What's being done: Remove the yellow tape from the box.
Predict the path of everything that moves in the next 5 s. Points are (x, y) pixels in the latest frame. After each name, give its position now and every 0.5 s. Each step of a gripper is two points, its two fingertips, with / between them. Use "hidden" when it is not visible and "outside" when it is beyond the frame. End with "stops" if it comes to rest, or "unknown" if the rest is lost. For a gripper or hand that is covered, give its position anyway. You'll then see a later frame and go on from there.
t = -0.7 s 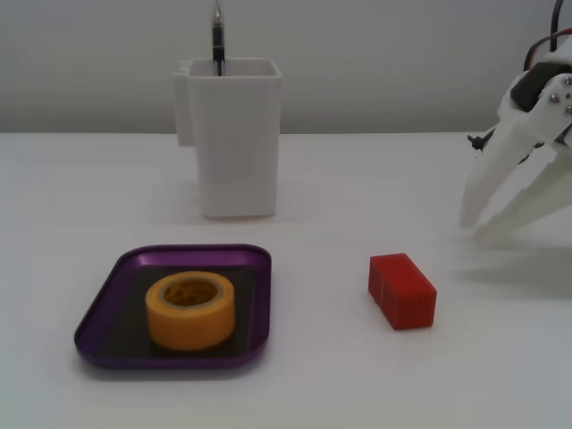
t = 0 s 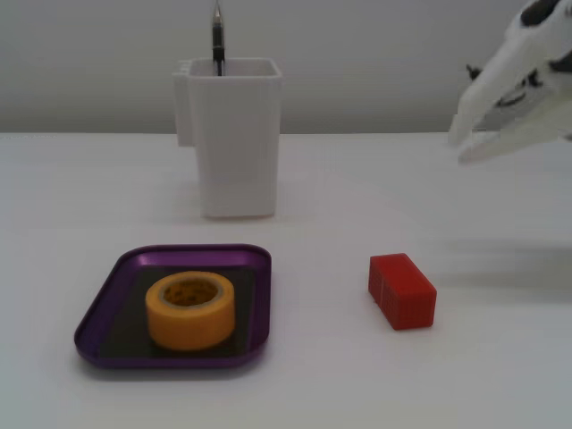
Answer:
yellow tape roll: (190, 310) (190, 310) (190, 310) (190, 310) (191, 310) (198, 309) (216, 303) (225, 88) (273, 69) (348, 182) (381, 214)
white robot gripper: (453, 144)/(461, 160) (372, 167)/(415, 178) (283, 202)/(355, 207) (184, 269)/(258, 268) (178, 277)/(251, 278) (197, 302)/(261, 304) (230, 298)/(264, 310) (239, 89)/(260, 109) (286, 70)/(305, 91) (358, 179)/(382, 196) (390, 210)/(414, 224)

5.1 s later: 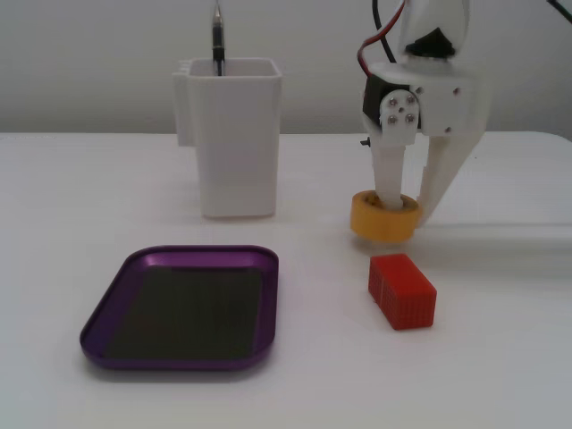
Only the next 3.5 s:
yellow tape roll: (385, 216) (397, 216) (385, 232) stops
white robot gripper: (394, 212)/(418, 226) (405, 211)/(432, 226) (387, 217)/(425, 214) outside (434, 140)/(464, 173) (443, 193)/(476, 219) (471, 229)/(487, 242) (479, 234)/(491, 247)

